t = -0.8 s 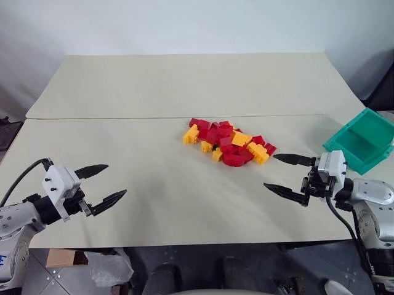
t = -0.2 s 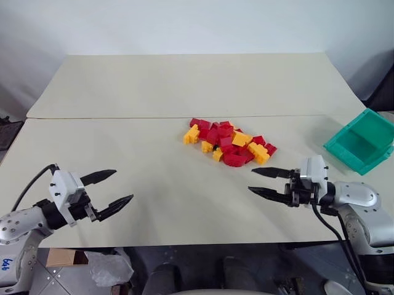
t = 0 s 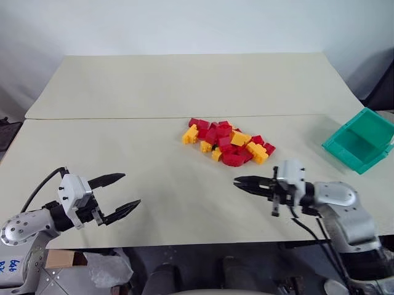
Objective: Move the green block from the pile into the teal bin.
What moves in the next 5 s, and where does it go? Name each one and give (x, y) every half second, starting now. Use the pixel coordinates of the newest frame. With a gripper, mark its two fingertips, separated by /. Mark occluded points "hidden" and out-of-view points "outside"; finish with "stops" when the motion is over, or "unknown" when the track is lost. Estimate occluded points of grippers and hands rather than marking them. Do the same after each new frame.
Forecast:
long curved red block: (233, 160) (233, 160) (232, 160) (232, 160) (232, 160) (233, 160) (234, 160) (234, 160) (235, 162) (237, 165) (238, 169)
left gripper: (126, 175)/(141, 200) (133, 162)/(149, 185) (141, 156)/(158, 178) (142, 156)/(157, 178) (134, 158)/(150, 180) (138, 158)/(153, 180) (140, 157)/(155, 179) (142, 155)/(157, 178) (142, 155)/(158, 178) (142, 155)/(158, 178) (151, 154)/(165, 180)
right gripper: (234, 179)/(233, 183) (219, 143)/(219, 147) (235, 126)/(235, 130) (264, 138)/(264, 140) (278, 165)/(274, 174) (236, 141)/(227, 153) (220, 131)/(209, 146) (222, 131)/(211, 147) (224, 133)/(214, 147) (227, 135)/(219, 147) (225, 136)/(218, 147)

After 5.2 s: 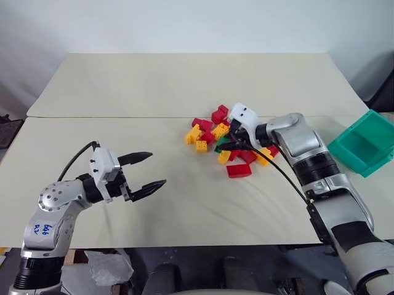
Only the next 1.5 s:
green block: (223, 144) (290, 117) (379, 127) (375, 143)
left gripper: (153, 154)/(167, 180) (172, 144)/(185, 173) (192, 147)/(200, 177) (185, 146)/(194, 175)
right gripper: (224, 136)/(218, 147) (295, 111)/(287, 120) (371, 122)/(372, 126) (369, 119)/(368, 124)

